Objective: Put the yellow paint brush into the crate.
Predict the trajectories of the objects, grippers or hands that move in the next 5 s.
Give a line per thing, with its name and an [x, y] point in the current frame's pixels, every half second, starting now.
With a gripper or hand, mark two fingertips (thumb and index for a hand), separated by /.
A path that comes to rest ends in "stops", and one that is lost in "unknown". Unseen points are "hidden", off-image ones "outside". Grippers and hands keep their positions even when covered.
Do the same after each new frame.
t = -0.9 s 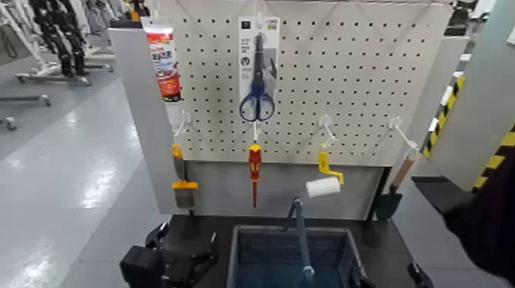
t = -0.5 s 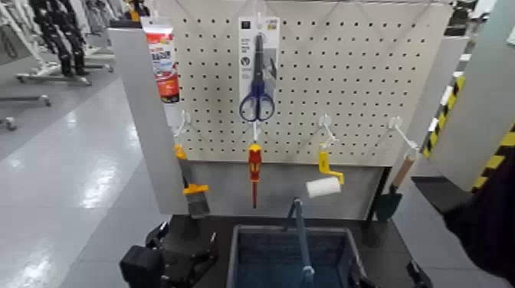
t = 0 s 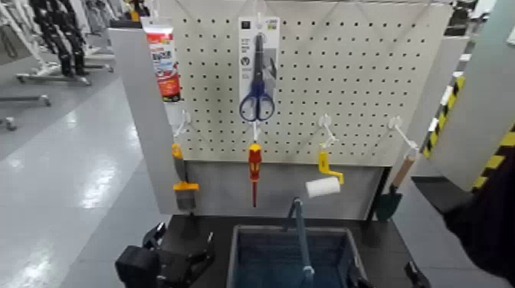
yellow and gray paint brush: [183, 179] [188, 180] [188, 183] [184, 178] [185, 178] [186, 179] [187, 180] [188, 181] [188, 179] [190, 182] [212, 186]
packaged yellow-handled pliers: hidden hidden [397, 224] hidden hidden [286, 282] stops
hand on the left: outside outside [290, 228]/[282, 234] [278, 251]/[268, 260] outside outside outside outside outside outside outside
hand on the right: outside outside [405, 223]/[389, 206] [376, 224]/[369, 214] outside outside outside outside outside outside outside
robot's left gripper: [165, 228]/[213, 238] [155, 214]/[197, 226] [140, 193]/[176, 207] [154, 176]/[183, 193] [171, 160]/[196, 178] [182, 156]/[202, 172] [194, 162]/[201, 167] [195, 162]/[197, 164] [194, 159]/[195, 160] [193, 153]/[195, 155] [212, 160]/[214, 161]

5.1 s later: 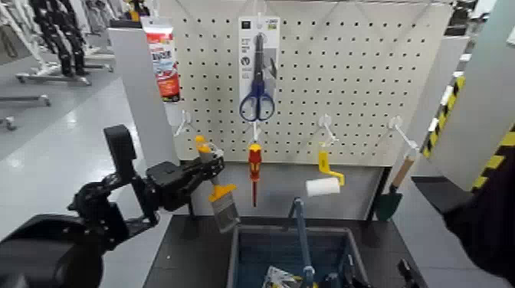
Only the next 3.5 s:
yellow and gray paint brush: [219, 187] [249, 219] [268, 247] [268, 263] [264, 274] [250, 266] [248, 263] [248, 261]
robot's left gripper: [217, 160]/[219, 161] [243, 191]/[245, 191] [265, 219]/[266, 220] [270, 237]/[273, 238] [258, 237]/[275, 239] [227, 209]/[254, 216] [195, 192]/[233, 205] [168, 206]/[213, 219]

